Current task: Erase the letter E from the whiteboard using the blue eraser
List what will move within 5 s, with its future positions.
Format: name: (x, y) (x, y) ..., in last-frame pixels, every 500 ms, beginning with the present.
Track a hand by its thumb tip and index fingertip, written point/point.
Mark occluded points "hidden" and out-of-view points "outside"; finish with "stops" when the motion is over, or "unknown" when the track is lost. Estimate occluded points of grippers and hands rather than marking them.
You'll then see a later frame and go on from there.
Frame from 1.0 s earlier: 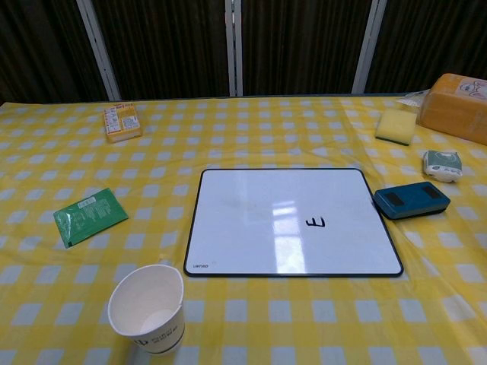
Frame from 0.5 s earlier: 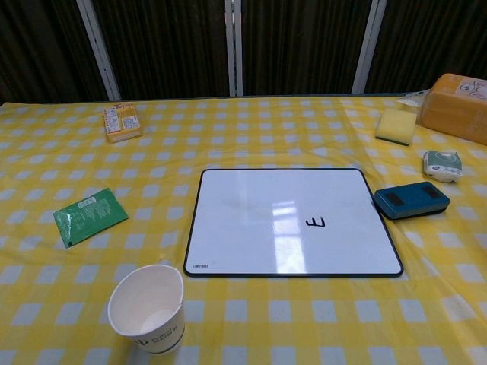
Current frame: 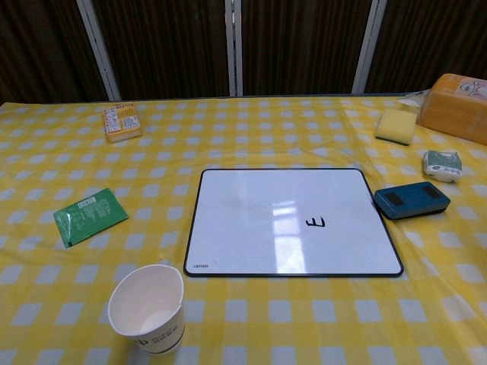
blue eraser: (412, 200) (412, 200) (412, 200) (412, 200) (412, 200) (412, 200) (412, 200) (401, 193) (371, 168) (316, 183) (279, 208)
right robot hand: outside (485, 208)/(433, 146) (444, 200)/(400, 156) (433, 205)/(394, 174) (424, 211)/(387, 178) (421, 213)/(388, 184) (418, 215)/(390, 189) (401, 208)/(380, 183) (368, 182)/(353, 154) (316, 199)/(299, 168) (278, 224)/(261, 195)

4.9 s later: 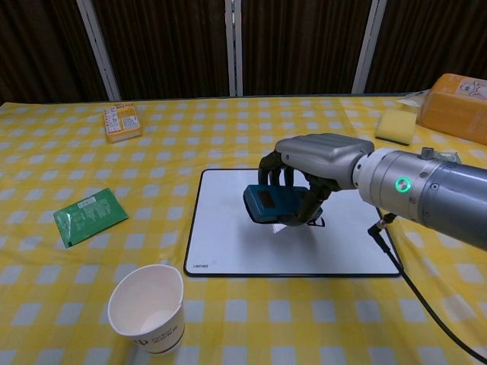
blue eraser: (282, 204) (277, 221) (296, 216) (313, 212) (301, 219) (318, 215) (366, 189) (400, 174) (431, 185) (437, 188) (425, 196)
right robot hand: (280, 220)/(263, 190) (276, 237)/(258, 208) (294, 231)/(277, 205) (311, 227)/(294, 201) (300, 234)/(281, 208) (317, 230)/(299, 203) (361, 203)/(348, 177) (394, 190)/(380, 161) (428, 201)/(409, 168) (443, 202)/(419, 165) outside

